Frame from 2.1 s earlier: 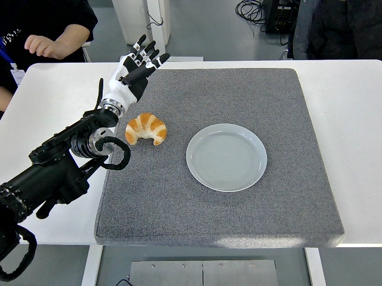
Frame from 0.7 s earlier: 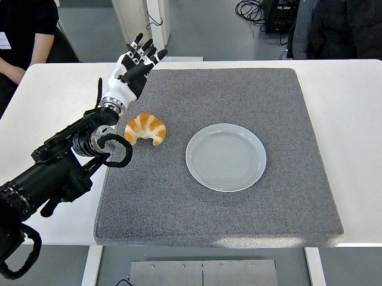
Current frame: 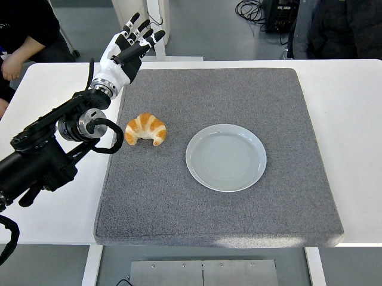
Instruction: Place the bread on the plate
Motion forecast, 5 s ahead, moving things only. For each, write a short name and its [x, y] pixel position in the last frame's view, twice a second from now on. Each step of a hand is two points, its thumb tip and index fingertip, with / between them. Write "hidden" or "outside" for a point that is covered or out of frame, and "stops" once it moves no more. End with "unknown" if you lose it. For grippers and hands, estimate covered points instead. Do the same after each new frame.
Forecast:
croissant bread: [146, 128] [146, 128] [146, 128] [146, 128] [146, 128] [146, 128] [146, 128] [146, 126] [147, 115] [147, 91] [146, 36]
five-fingered robot hand: [164, 33]/[138, 14] [172, 63]/[153, 31] [161, 107]/[162, 53] [139, 136]/[155, 84] [138, 144]/[154, 94] [147, 146]/[161, 97] [150, 145]/[163, 101] [152, 139]/[163, 104] [152, 127]/[161, 107] [152, 103]/[162, 82] [151, 50]/[164, 26]

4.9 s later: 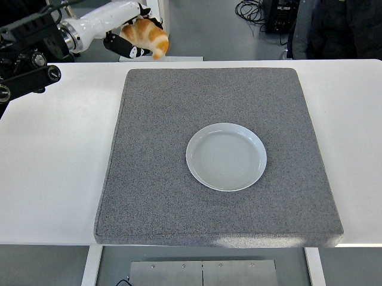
croissant bread: [145, 37] [183, 50] [254, 90] [259, 118] [236, 141] [227, 154] [221, 155] [220, 154] [220, 150] [226, 139] [217, 151]
five-fingered robot hand: [149, 52]/[162, 27] [185, 64]/[202, 41] [249, 103]/[274, 82] [253, 129]/[280, 110] [233, 151]/[255, 134] [226, 164]/[245, 148] [221, 166]/[240, 149] [221, 165]/[239, 145] [222, 163]/[244, 127] [229, 146]/[245, 95] [223, 88]/[217, 36]

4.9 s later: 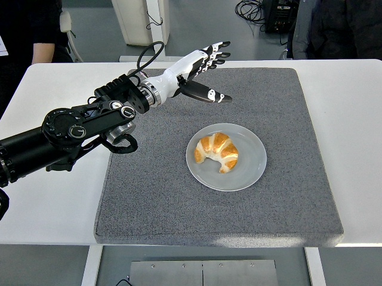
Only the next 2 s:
five-fingered robot hand: [232, 99]/[229, 43] [182, 34]/[156, 2] [142, 36]/[111, 20] [160, 47]/[132, 25] [156, 49]/[131, 17]

